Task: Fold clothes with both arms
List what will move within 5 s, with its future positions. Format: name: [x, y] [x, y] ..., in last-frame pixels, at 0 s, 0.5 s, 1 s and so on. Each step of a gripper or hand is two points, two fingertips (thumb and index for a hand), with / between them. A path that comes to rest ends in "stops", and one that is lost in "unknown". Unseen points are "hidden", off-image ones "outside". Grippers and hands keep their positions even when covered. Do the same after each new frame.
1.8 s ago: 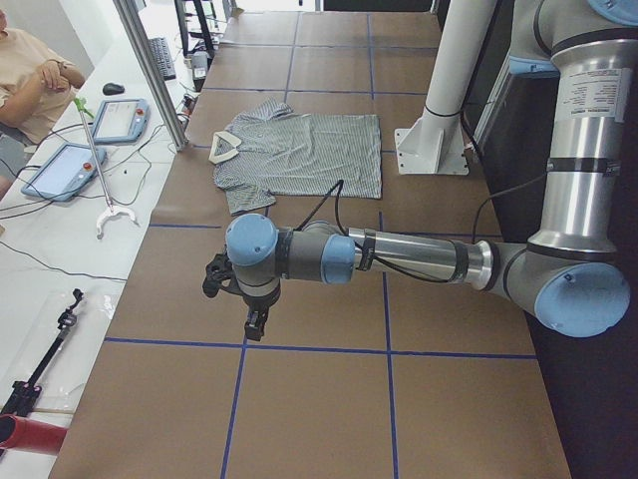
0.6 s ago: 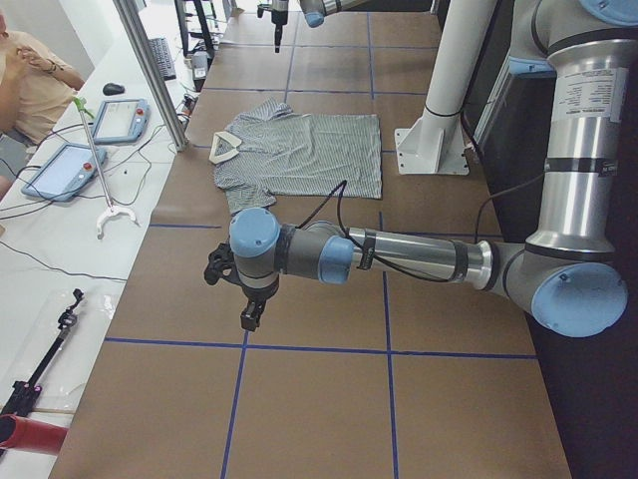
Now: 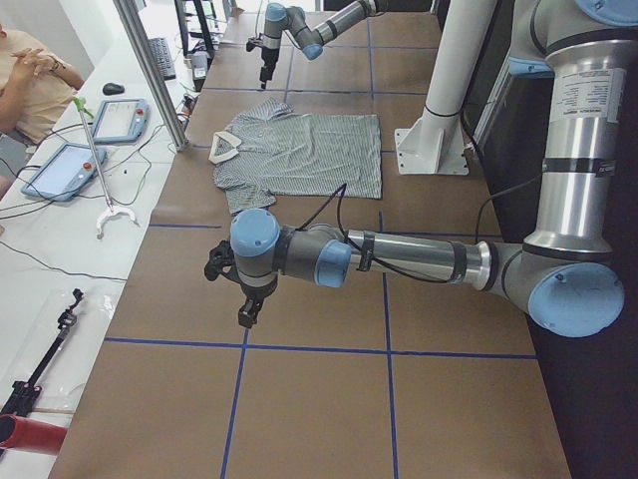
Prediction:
human hand on the left: [33, 54]/[44, 51] [34, 54]/[45, 53] [35, 54]/[45, 55] [35, 54]/[46, 56] [35, 55]/[46, 57] [35, 55]/[46, 57] [35, 56]/[47, 58] [31, 55]/[43, 55] [24, 53]/[35, 52] stops
human hand on the right: [32, 58]/[24, 64] [31, 56]/[22, 61] [30, 54]/[21, 59] [30, 53]/[19, 58] [30, 54]/[19, 59] [30, 54]/[19, 59] [30, 54]/[19, 59] [27, 52]/[15, 56] [22, 50]/[11, 54] stops
robot's left gripper: [252, 321]/[269, 289] [252, 324]/[269, 292] [253, 325]/[270, 293] [253, 325]/[270, 293] [251, 321]/[269, 290] [250, 320]/[268, 288] [251, 303]/[270, 273] [249, 260]/[263, 230] [245, 206]/[252, 181] [242, 200]/[247, 181] [236, 215]/[241, 201]
robot's right gripper: [265, 92]/[271, 84] [269, 101]/[274, 94] [272, 104]/[274, 99] [269, 102]/[269, 102] [263, 114]/[263, 114] [255, 125]/[255, 125] [249, 126]/[252, 123] [248, 122]/[258, 115] [266, 100]/[274, 96] [281, 86]/[287, 81] [290, 81]/[295, 78]

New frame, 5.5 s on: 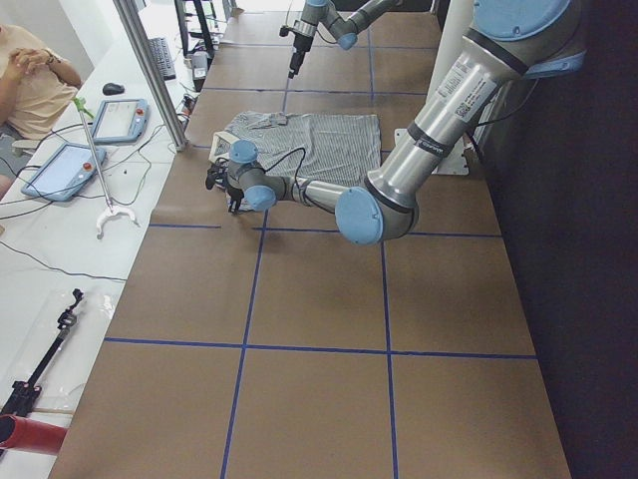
robot's left gripper: [235, 215]/[238, 207] [230, 207]/[230, 207] [237, 187]/[237, 186] [250, 167]/[250, 167] [241, 166]/[241, 166] [238, 171]/[238, 170] [250, 161]/[253, 148] [279, 162]/[283, 146] stops
robot's right gripper: [292, 81]/[297, 77] [293, 83]/[297, 80] [293, 85]/[297, 81] [293, 86]/[297, 82] [294, 88]/[298, 84] [294, 89]/[298, 85] [294, 92]/[299, 89] [318, 111]/[327, 107] [358, 119]/[367, 114] [369, 121]/[379, 116] [372, 120]/[379, 116]

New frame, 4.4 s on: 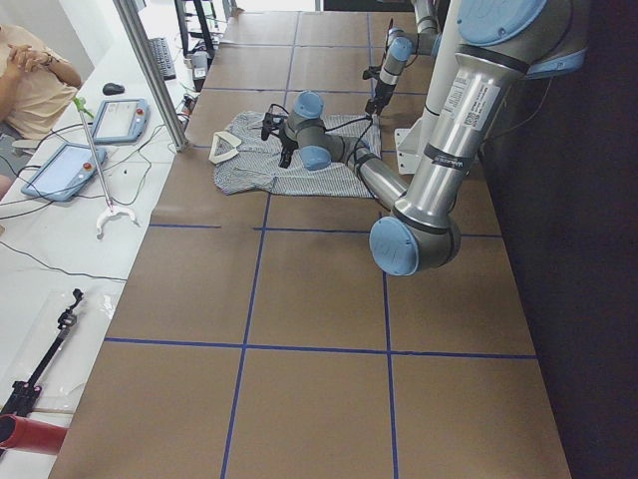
robot's left gripper: [282, 166]/[285, 149] [283, 166]/[285, 148] [283, 164]/[285, 146] [298, 164]/[298, 146] [340, 179]/[337, 162] [369, 194]/[364, 179] [376, 195]/[371, 183] [380, 201]/[375, 189] [381, 200]/[378, 192] [381, 200]/[379, 196] [381, 198]/[381, 197]

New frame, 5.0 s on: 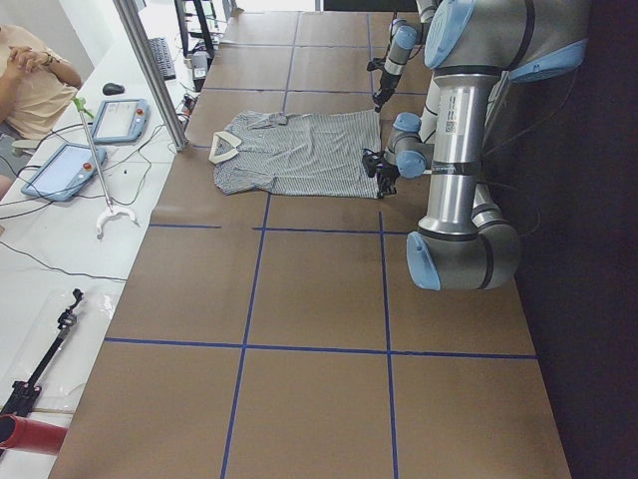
striped polo shirt: [297, 155] [304, 152] [310, 149] [301, 150] [290, 151] [277, 152] [274, 152] stops
human hand on the left: [19, 52]/[30, 51] [19, 52]/[30, 51] [19, 52]/[30, 50] [21, 48]/[31, 42] [44, 49]/[53, 42] [75, 53]/[85, 46] [83, 54]/[93, 49] [82, 55]/[92, 51] stops
human hand on the right: [23, 50]/[14, 56] [23, 50]/[14, 56] [23, 51]/[14, 57] [28, 54]/[19, 60] [35, 57]/[27, 62] [44, 59]/[36, 63] [45, 55]/[36, 57] [43, 49]/[34, 49] [42, 45]/[32, 44] [44, 48]/[35, 46] [46, 51]/[37, 49]
robot's left gripper: [381, 198]/[381, 198] [392, 181]/[392, 180] [396, 159]/[396, 159] [355, 165]/[354, 165] [292, 172]/[292, 172] [257, 184]/[257, 184] [242, 185]/[242, 185] [239, 186]/[239, 186] [240, 185]/[240, 184] [240, 177]/[240, 172] [241, 175]/[242, 169]
robot's right gripper: [378, 113]/[378, 113] [383, 110]/[383, 110] [380, 100]/[380, 100] [344, 97]/[344, 97] [296, 98]/[296, 98] [265, 103]/[265, 102] [252, 106]/[252, 106] [251, 108]/[251, 108] [249, 109]/[253, 107] [258, 106]/[265, 103] [294, 107]/[302, 104]

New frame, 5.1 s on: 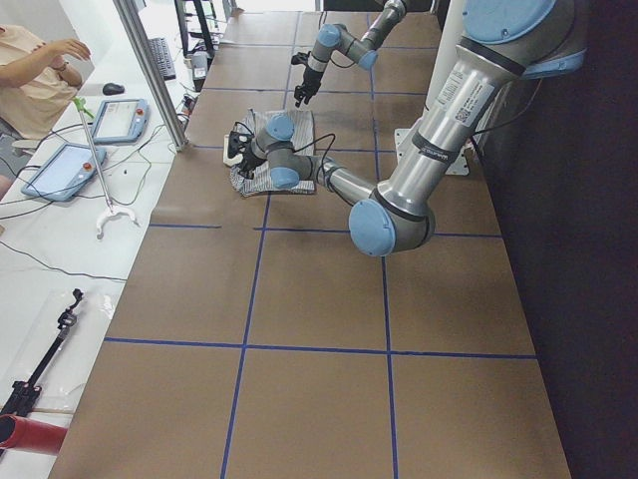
striped polo shirt: [272, 153] [272, 153] [272, 153] [272, 153] [272, 153] [280, 150] [308, 143] [337, 135] [350, 132] stops
human hand on the right: [47, 52]/[38, 50] [46, 55]/[38, 53] [46, 57]/[38, 56] [45, 59]/[37, 57] [45, 58]/[36, 56] [44, 58]/[34, 55] [43, 57]/[32, 54] [42, 57]/[30, 53] [42, 58]/[30, 55] [42, 61]/[31, 60] [42, 63]/[34, 64]
robot's left gripper: [241, 175]/[242, 169] [242, 176]/[242, 170] [242, 177]/[242, 171] [242, 178]/[242, 172] [242, 177]/[243, 171] [243, 175]/[243, 169] [243, 171]/[244, 164] [247, 165]/[248, 158] [265, 155]/[265, 148] [308, 161]/[306, 149] [340, 175]/[337, 164]
robot's right gripper: [299, 109]/[307, 106] [303, 113]/[310, 110] [302, 115]/[310, 112] [302, 115]/[310, 111] [306, 114]/[306, 114] [313, 110]/[313, 110] [346, 103]/[346, 103] [388, 98]/[388, 98] [412, 98]/[415, 94] [360, 86]/[372, 80] [321, 74]/[334, 68]

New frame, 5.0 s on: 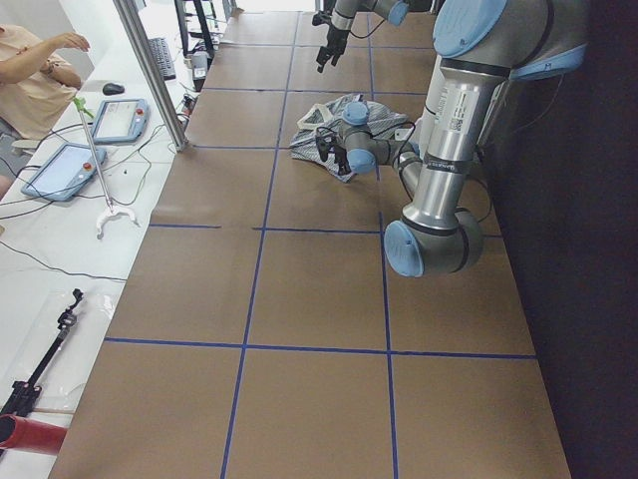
striped polo shirt: [350, 134] [350, 134] [350, 134] [345, 137] [334, 143] [324, 149] [311, 156] [297, 163] stops
human hand on the left: [80, 48]/[89, 47] [79, 47]/[86, 44] [77, 47]/[84, 41] [74, 48]/[81, 41] [69, 49]/[77, 44] [63, 50]/[74, 48] outside outside outside outside outside
human hand on the right: [42, 64]/[33, 65] [53, 51]/[55, 50] [65, 38]/[76, 34] [67, 34]/[79, 29] [60, 38]/[63, 33] [53, 43]/[47, 38] outside outside outside outside outside
robot's left gripper: [340, 174]/[336, 163] [350, 181]/[346, 171] [352, 182]/[348, 173] [346, 180]/[345, 178] [329, 180]/[329, 180] [290, 179]/[290, 179] [240, 182]/[240, 182] [227, 187]/[228, 181] [241, 184]/[243, 177] stops
robot's right gripper: [322, 74]/[334, 68] [316, 78]/[329, 72] [316, 79]/[328, 73] [316, 79]/[328, 73] [316, 80]/[328, 74] [316, 80]/[328, 74] [316, 80]/[328, 74] [318, 87]/[330, 81] [325, 115]/[333, 105] [338, 141]/[340, 127] [347, 156]/[347, 140]

